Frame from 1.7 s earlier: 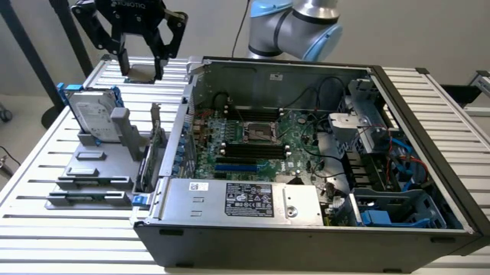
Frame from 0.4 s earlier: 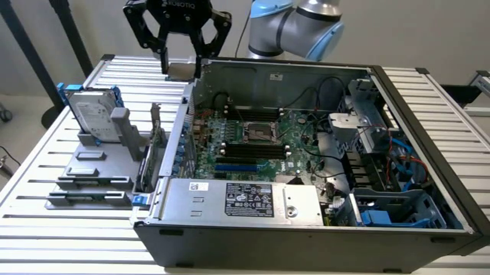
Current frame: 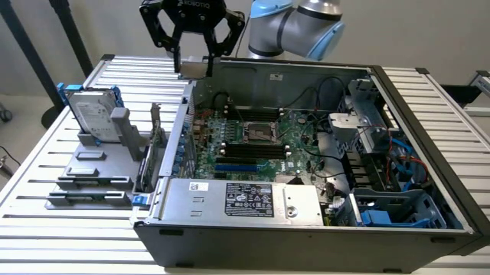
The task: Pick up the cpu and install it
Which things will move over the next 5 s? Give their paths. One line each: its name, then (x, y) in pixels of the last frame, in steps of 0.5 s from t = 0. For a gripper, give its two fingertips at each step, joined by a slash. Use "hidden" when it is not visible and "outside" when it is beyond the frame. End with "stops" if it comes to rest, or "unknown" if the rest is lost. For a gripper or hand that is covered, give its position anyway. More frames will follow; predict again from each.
square silver cpu: (193, 70) (206, 69) (218, 68) (228, 67) (237, 68) (247, 69) (255, 71) (257, 76) (260, 81) (262, 85) (265, 90)
gripper: (205, 74)/(177, 71) (218, 73)/(191, 70) (229, 72)/(204, 69) (239, 72)/(214, 69) (247, 71)/(224, 69) (255, 72)/(233, 69) (265, 74)/(243, 72) (270, 78)/(249, 76) (272, 83)/(251, 81) (273, 88)/(252, 85) (274, 92)/(253, 90)

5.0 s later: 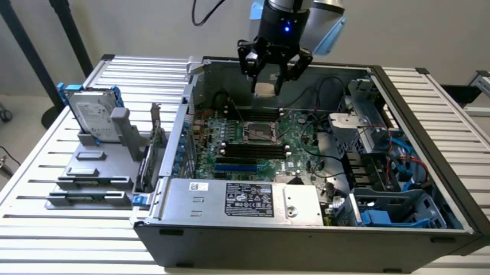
square silver cpu: (265, 90) (265, 93) (265, 95) (265, 98) (265, 101) stops
gripper: (274, 92)/(253, 90) (274, 96)/(254, 94) (274, 99)/(253, 97) (273, 102)/(253, 100) (274, 104)/(254, 102) (274, 104)/(254, 102) (274, 104)/(254, 102) (274, 104)/(254, 102) (274, 104)/(254, 102) stops

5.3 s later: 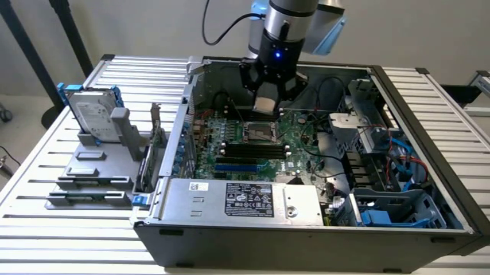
square silver cpu: (264, 105) (264, 107) (264, 108) (264, 110) (264, 111) (264, 113) (264, 114) stops
gripper: (274, 109)/(255, 104) (274, 111)/(255, 104) (274, 112)/(256, 105) (274, 114)/(257, 106) (274, 116)/(258, 107) (274, 118)/(259, 109) (274, 121)/(260, 110) (273, 123)/(261, 111) stops

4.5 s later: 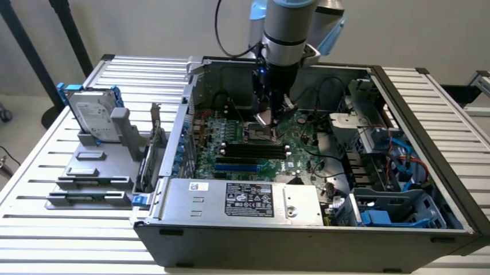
square silver cpu: (264, 117) (264, 117) (264, 118) (263, 118) (263, 119) (263, 120) (263, 122) (262, 123) stops
gripper: (273, 125)/(263, 113) (271, 125)/(262, 112) (269, 126)/(261, 112) (269, 127)/(262, 113) (269, 128)/(263, 114) (268, 129)/(264, 115) (267, 130)/(264, 116) (265, 131)/(262, 116) (263, 132)/(260, 118) stops

